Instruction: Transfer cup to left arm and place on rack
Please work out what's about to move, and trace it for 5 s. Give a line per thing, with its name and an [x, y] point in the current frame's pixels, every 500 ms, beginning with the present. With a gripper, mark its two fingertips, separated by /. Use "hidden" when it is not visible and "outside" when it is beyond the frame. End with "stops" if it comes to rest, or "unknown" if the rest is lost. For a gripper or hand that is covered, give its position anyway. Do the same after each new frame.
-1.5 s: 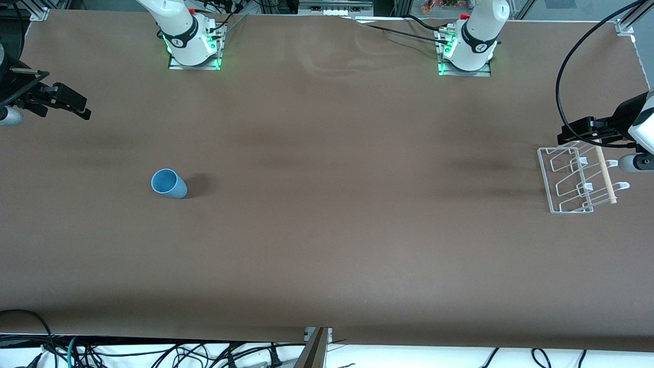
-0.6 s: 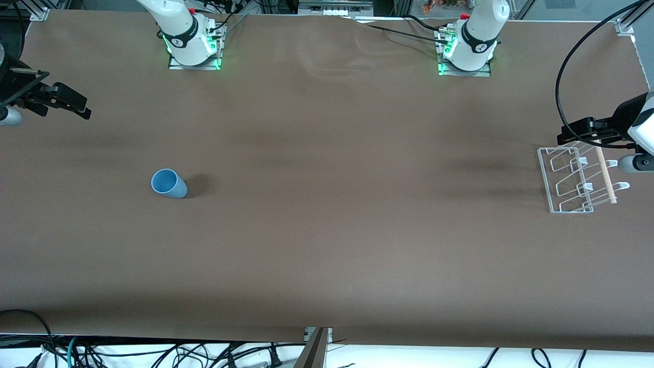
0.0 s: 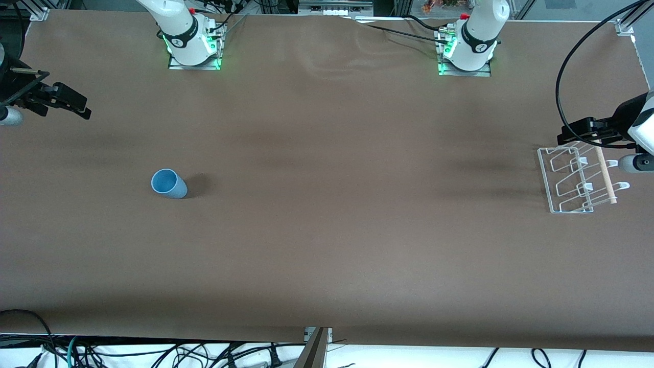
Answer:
robot's left gripper: [559, 140]/[599, 140] [559, 140]/[599, 140] [559, 140]/[599, 140] [559, 140]/[599, 140] [559, 140]/[599, 140] [558, 140]/[598, 140] [552, 140]/[592, 140] [548, 139]/[589, 140] stops
robot's right gripper: [48, 113]/[87, 116] [48, 113]/[87, 116] [51, 114]/[90, 117] [91, 135]/[128, 136] [93, 148]/[129, 149] [99, 156]/[134, 156] [96, 174]/[132, 170] [112, 184]/[145, 180] [134, 187]/[162, 184] [151, 187]/[157, 186] [153, 187]/[154, 186]

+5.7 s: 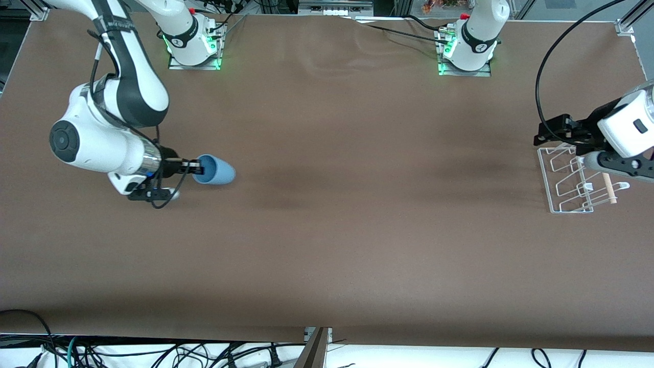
blue plastic cup: [214, 171] [273, 160] [326, 153] [362, 149] [382, 148] [393, 150] [394, 151] [402, 154] [425, 161] [507, 180] [582, 179]
robot's left gripper: [536, 141]/[575, 150] [511, 126]/[531, 160] [477, 127]/[480, 166] [438, 131]/[437, 169] [411, 140]/[411, 176] [400, 138]/[398, 173] [398, 144]/[398, 177] [396, 148]/[396, 174] [422, 154]/[424, 180] [516, 173]/[522, 198] [595, 166]/[599, 192]
robot's right gripper: [200, 171]/[201, 171] [263, 161]/[264, 161] [310, 155]/[311, 155] [352, 152]/[353, 152] [366, 149]/[368, 149] [380, 155]/[382, 155] [382, 154]/[384, 153] [382, 154]/[383, 154] [374, 154]/[391, 150] [354, 156]/[377, 151] [283, 148]/[311, 140]

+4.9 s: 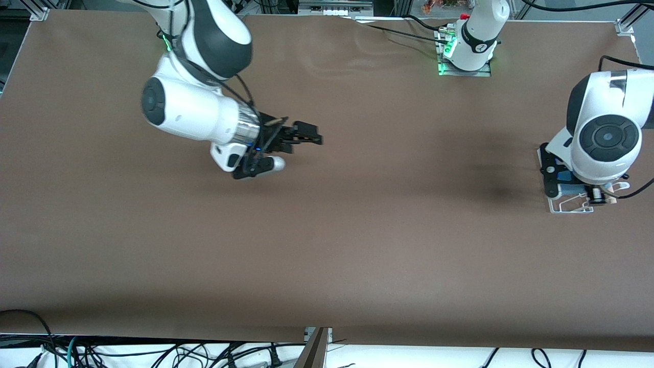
blue plastic cup: [575, 181] [627, 169] [623, 167] [623, 167] [616, 166] [614, 166] [614, 166] [614, 164] [616, 158] [605, 158] [597, 160]
robot's left gripper: [585, 168]/[589, 194] [632, 157]/[632, 183] [634, 157]/[632, 183] [637, 158]/[634, 183] [626, 158]/[624, 182] [627, 158]/[625, 181] [626, 158]/[624, 181] [627, 157]/[624, 180] [628, 151]/[625, 175] [619, 151]/[615, 174] [608, 152]/[604, 174]
robot's right gripper: [294, 150]/[321, 141] [204, 153]/[238, 147] [118, 152]/[155, 146] [77, 137]/[116, 133] [59, 124]/[99, 125] [39, 117]/[80, 120] stops

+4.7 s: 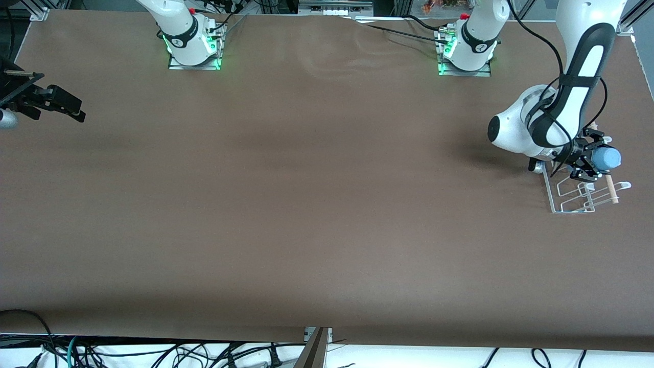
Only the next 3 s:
blue plastic cup: [602, 158] [594, 161] [573, 165] stops
robot's left gripper: [614, 151]/[611, 174] [606, 153]/[603, 175] [598, 153]/[603, 182] [585, 158]/[616, 184] [573, 159]/[621, 176] [546, 148]/[586, 150] [542, 146]/[581, 147]

